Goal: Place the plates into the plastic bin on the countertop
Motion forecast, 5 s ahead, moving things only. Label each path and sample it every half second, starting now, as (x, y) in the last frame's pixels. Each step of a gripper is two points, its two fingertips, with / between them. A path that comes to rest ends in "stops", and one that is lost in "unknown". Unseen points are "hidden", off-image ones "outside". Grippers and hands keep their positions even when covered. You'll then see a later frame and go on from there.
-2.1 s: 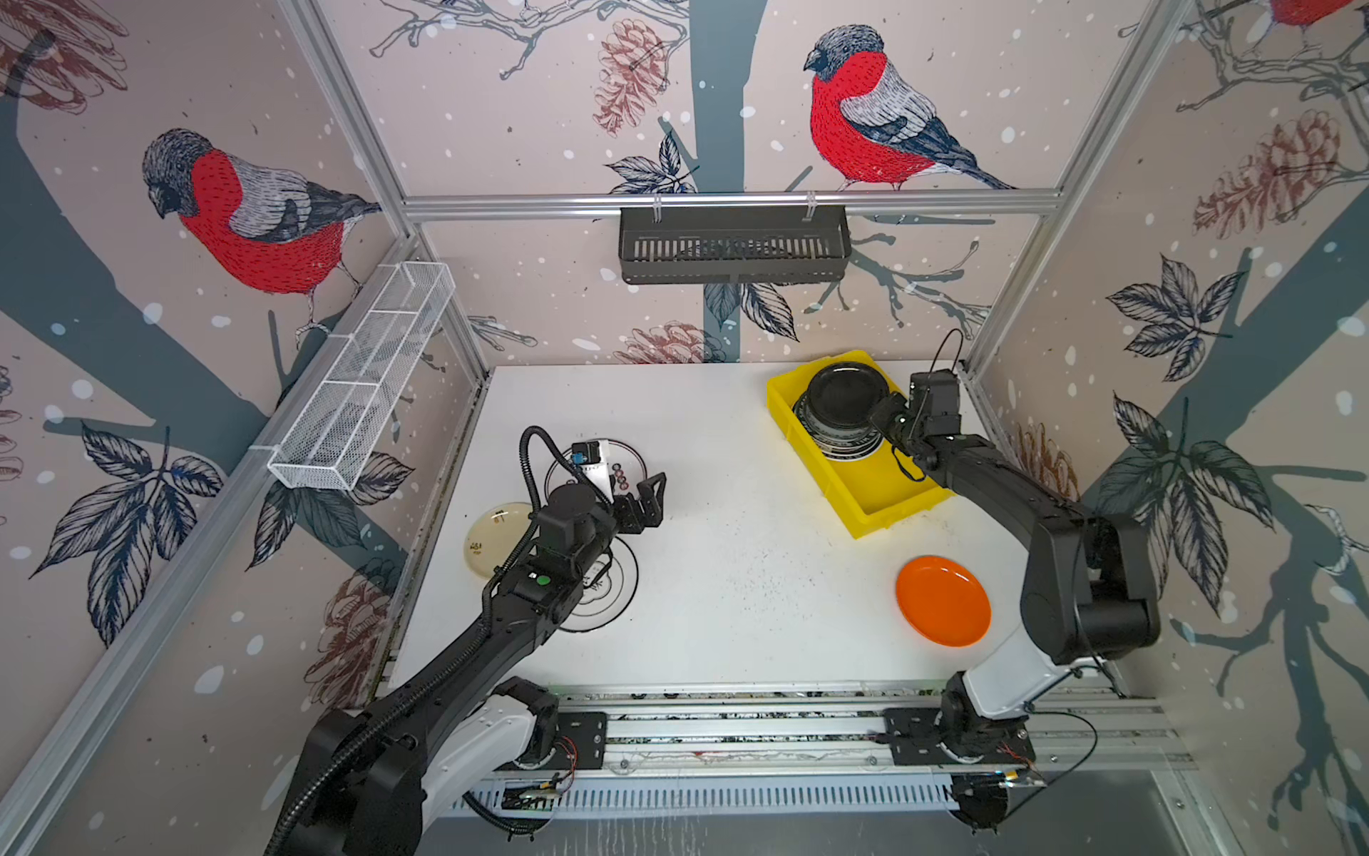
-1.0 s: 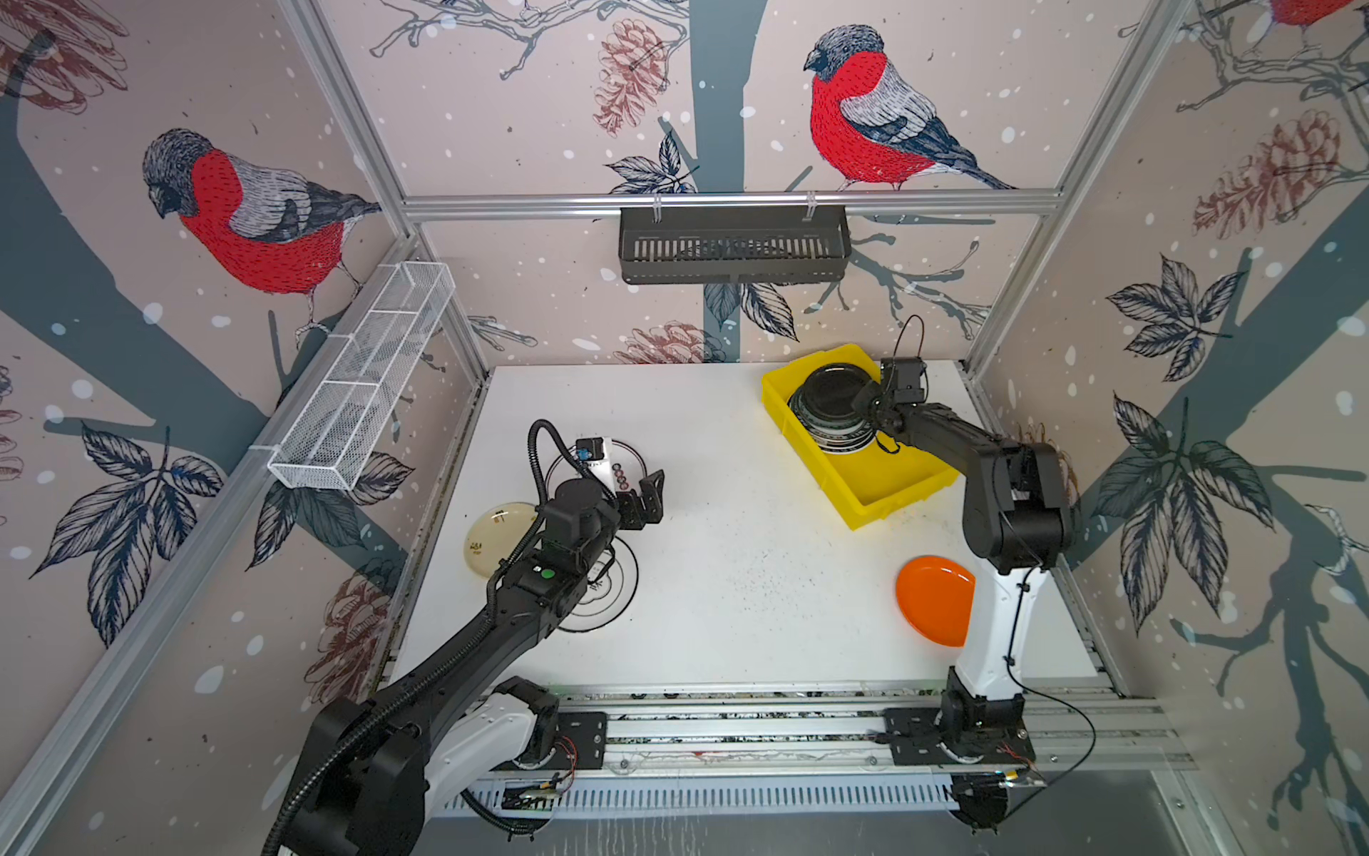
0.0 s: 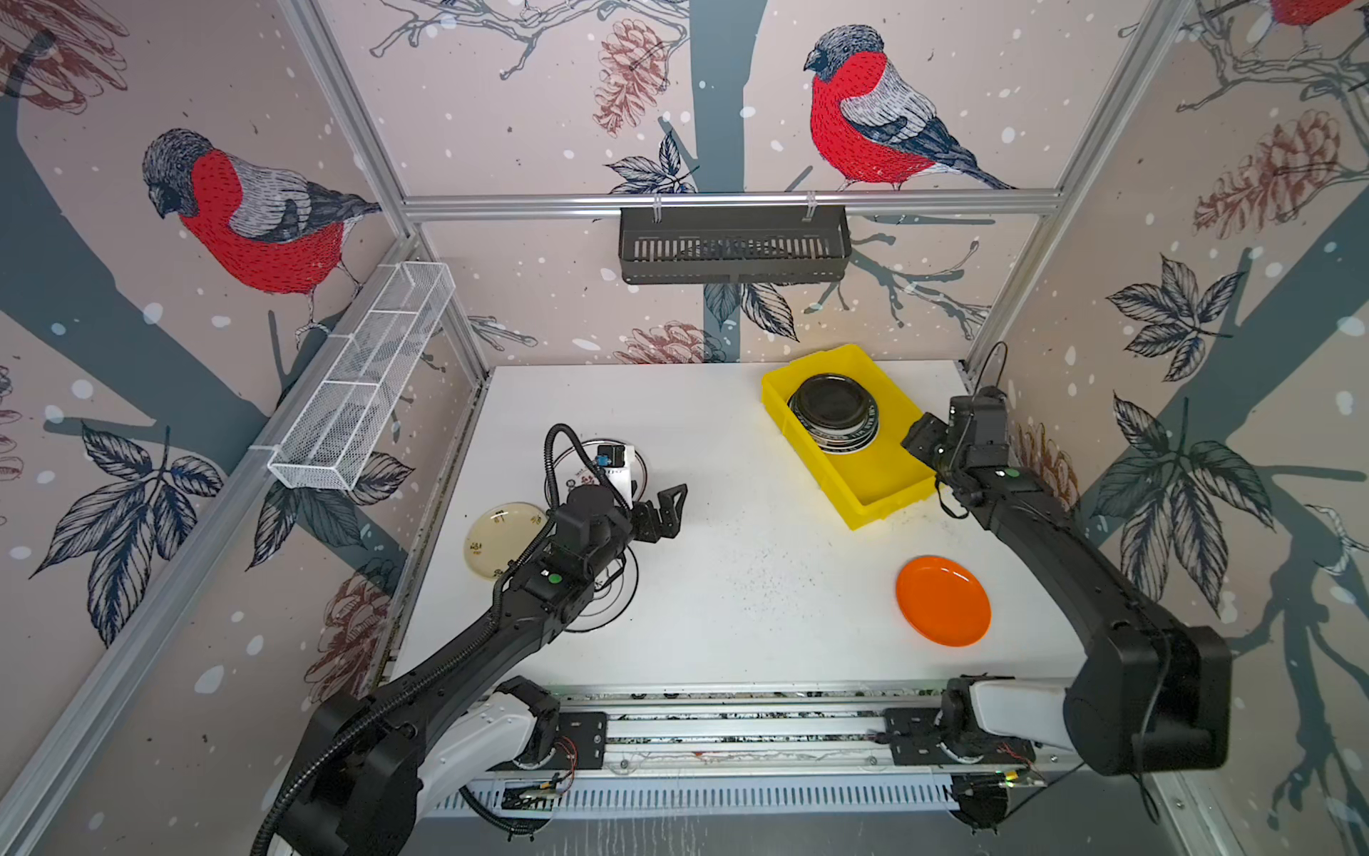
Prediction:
orange plate: (943, 599) (943, 599) (943, 599) (943, 599) (940, 603) (913, 606) (913, 606) (913, 606) (888, 585) (839, 560) (806, 546)
robot's right gripper: (911, 426)/(940, 447) (897, 508)/(930, 527) (879, 565)/(914, 582) (876, 592)/(906, 605) (872, 593)/(896, 602) (848, 582)/(869, 591) (857, 563)/(884, 575) (847, 584)/(888, 602) (812, 562)/(847, 577) (762, 536)/(791, 548) (712, 473)/(737, 481)

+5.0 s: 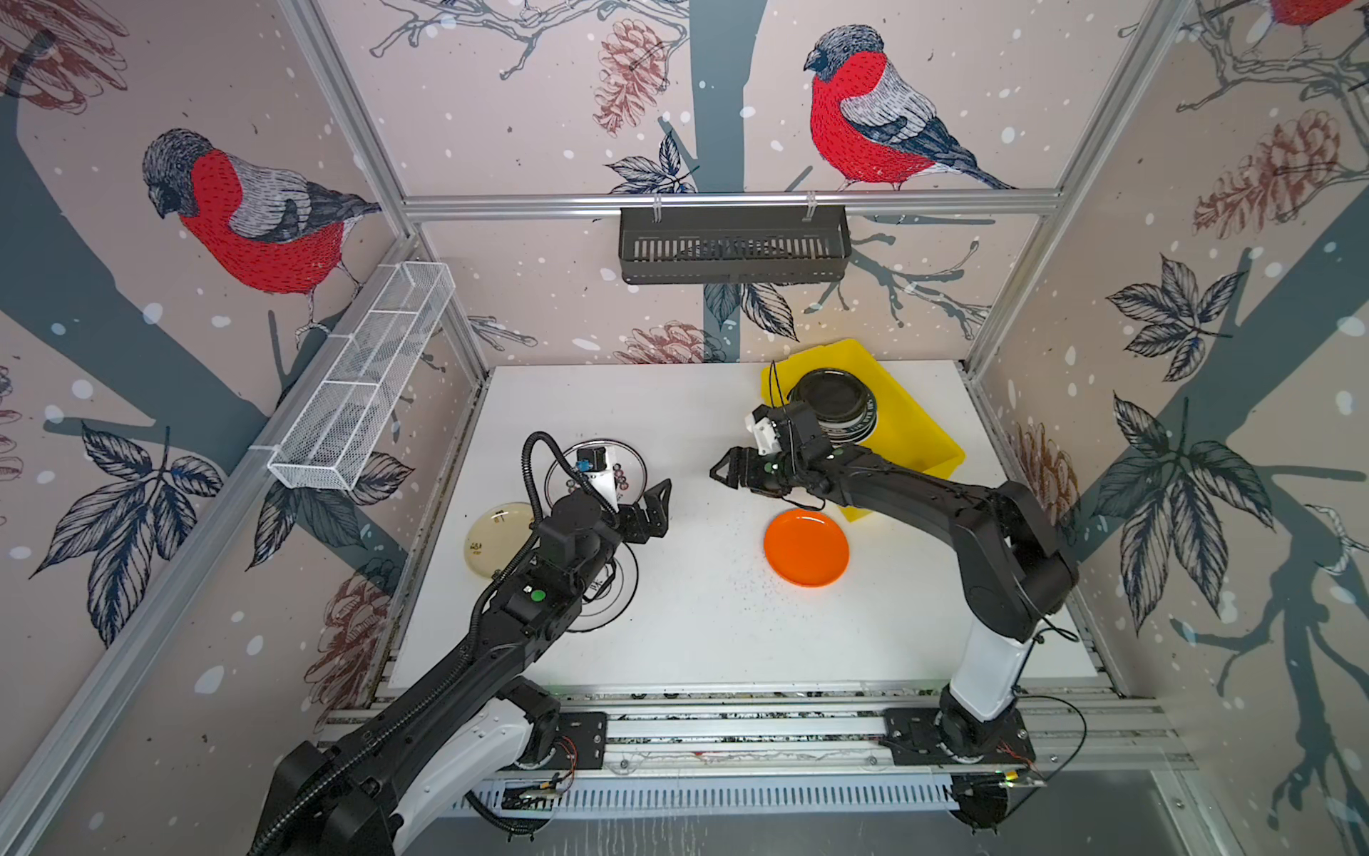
orange plate: (806, 546) (806, 546) (806, 546) (806, 546) (806, 546) (797, 545) (785, 548) (785, 527) (803, 427) (820, 364) (834, 369)
robot's right gripper: (712, 473)/(737, 481) (812, 519)/(837, 531) (841, 556)/(858, 572) (832, 562)/(845, 575) (830, 554)/(841, 564) (823, 550)/(832, 556) (815, 551)/(816, 551) (810, 536)/(810, 536) (832, 445)/(832, 445) (852, 369)/(853, 370) (864, 376)/(865, 377)

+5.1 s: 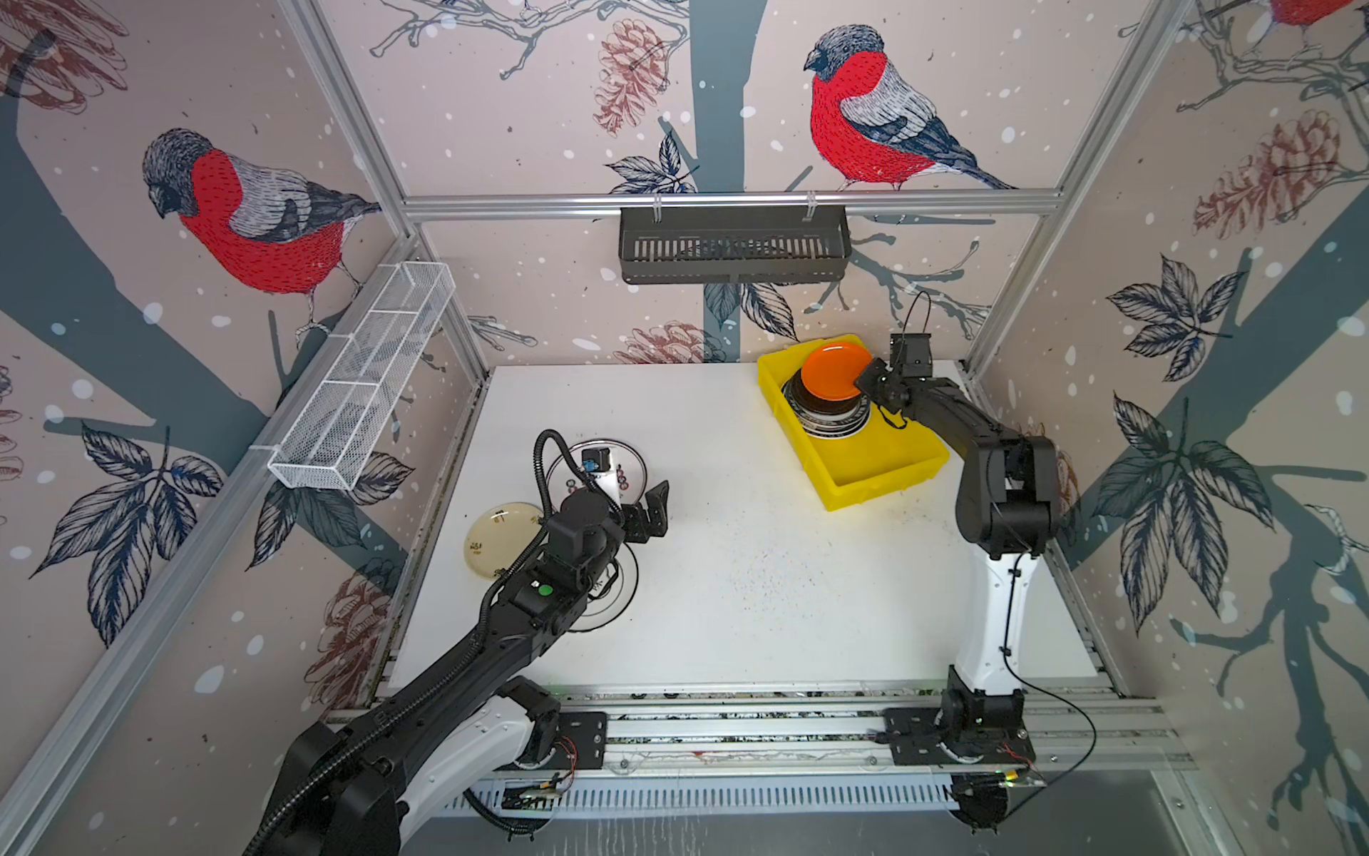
white plate with black rings: (586, 582) (586, 582) (586, 582) (586, 582) (586, 582) (586, 582) (586, 582) (584, 583) (584, 586) (608, 572) (660, 519)
robot's left gripper: (613, 482)/(666, 484) (600, 484)/(654, 483) (569, 509)/(624, 496) (566, 505)/(620, 492) (568, 504)/(623, 492) (568, 505)/(622, 494) stops
robot's right gripper: (864, 377)/(865, 378) (832, 380)/(865, 400) (761, 436)/(797, 441) (682, 534)/(702, 532) (644, 555)/(660, 553) (629, 558)/(644, 559) (623, 565)/(632, 566) (617, 566)/(625, 567) (625, 563)/(626, 563) (640, 558)/(641, 559) (696, 504)/(697, 504)

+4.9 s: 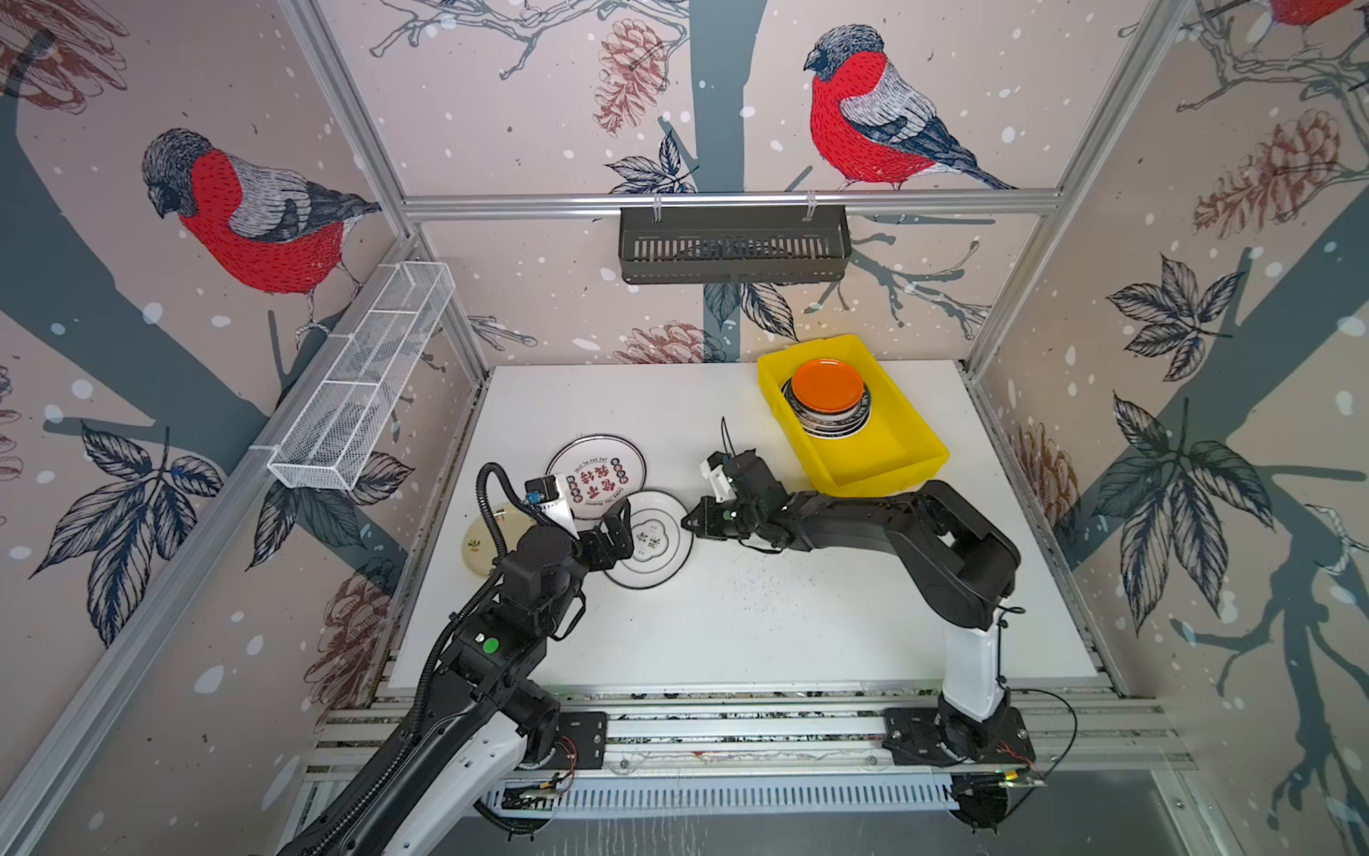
white plate with black rings: (644, 539) (725, 439) (832, 374) stops
robot's left gripper: (574, 511)/(627, 502) (576, 507)/(629, 497) (579, 502)/(633, 494) (586, 496)/(639, 489) (590, 500)/(642, 492) (577, 516)/(629, 501) (567, 497)/(612, 475) (572, 519)/(613, 497) stops
robot's right gripper: (681, 523)/(682, 523) (764, 435)/(765, 436) (866, 384)/(866, 385) (865, 376)/(866, 377) (844, 373)/(868, 392) (821, 372)/(863, 387) (714, 421)/(741, 426) (640, 459)/(658, 461) (630, 467)/(647, 466) stops

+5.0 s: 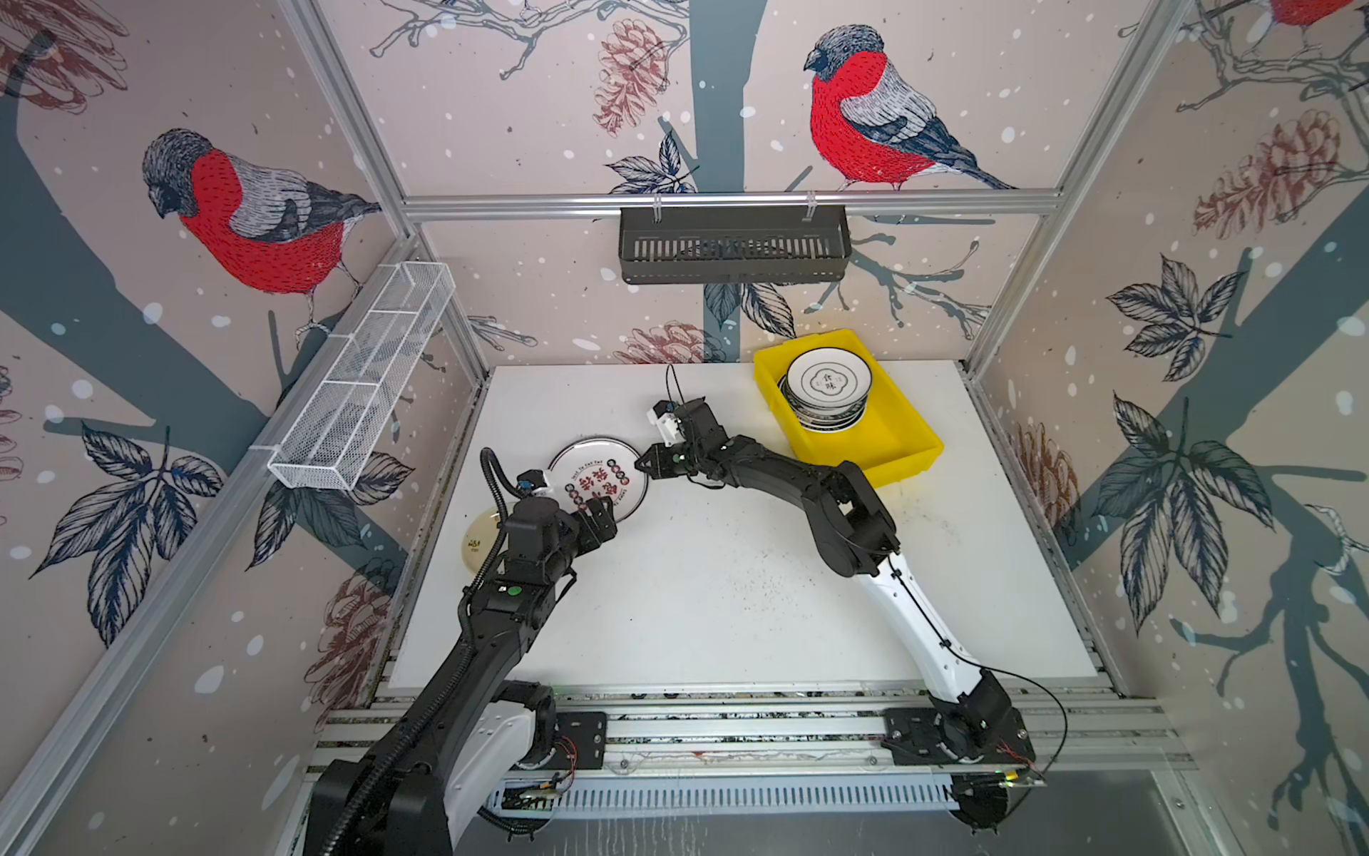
white plate with red characters: (597, 479) (635, 471) (708, 411) (791, 370) (834, 368) (828, 371) stops
robot's left gripper: (565, 520)/(609, 500) (564, 522)/(609, 502) (565, 521)/(609, 502) (570, 521)/(613, 501) (570, 517)/(613, 499) (571, 518)/(614, 499) (572, 517)/(617, 499) (530, 539)/(578, 509) (522, 555)/(569, 525) (537, 548)/(585, 526) (555, 543)/(602, 524)
robot's right gripper: (637, 465)/(639, 465) (671, 444)/(673, 445) (751, 399)/(752, 399) (838, 373)/(839, 373) (876, 373)/(877, 374) (858, 370)/(866, 380) (838, 361)/(870, 384) (765, 396)/(803, 403) (745, 439)/(782, 441) (753, 448)/(790, 447) (758, 450)/(795, 450)

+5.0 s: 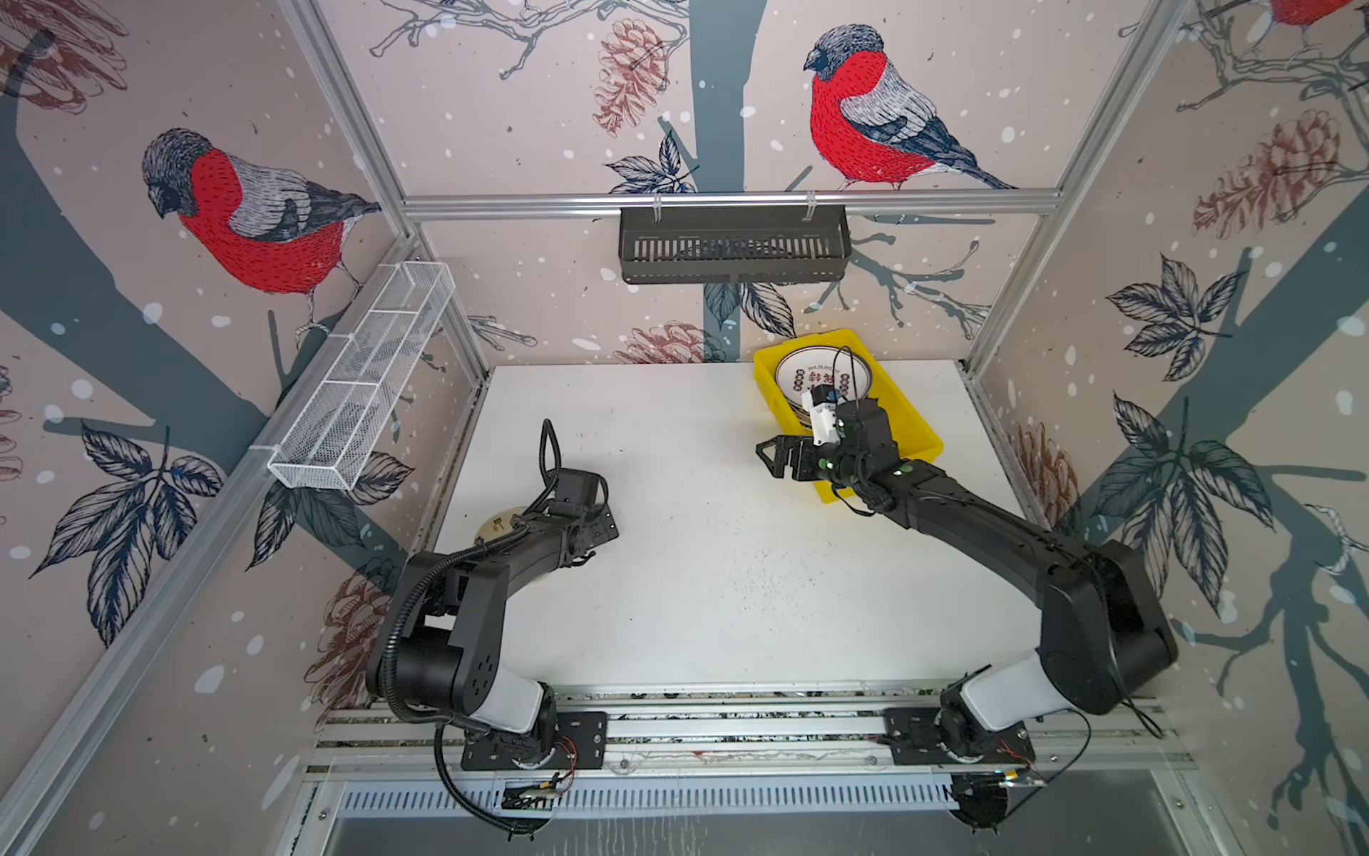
cream plate: (516, 544) (546, 540) (576, 536) (588, 535) (589, 535) (596, 531) (616, 505) (642, 507) (659, 501) (689, 486) (719, 472)
robot's left gripper: (555, 543)/(602, 524) (597, 533)/(643, 517) (662, 493)/(707, 483) (557, 519)/(604, 492) (533, 552)/(567, 521) (549, 556)/(570, 538) (582, 529)/(585, 526) (606, 524)/(609, 522) (623, 508)/(625, 507) (631, 493)/(634, 491) (683, 471)/(685, 470)
robot's right gripper: (758, 450)/(795, 450) (759, 453)/(795, 453) (765, 473)/(798, 476) (706, 499)/(731, 498) (679, 510)/(703, 508) (692, 502)/(715, 501) (695, 501)/(718, 500) (699, 502)/(720, 501) (702, 505)/(724, 504) (710, 500)/(728, 500) (735, 483)/(743, 484)

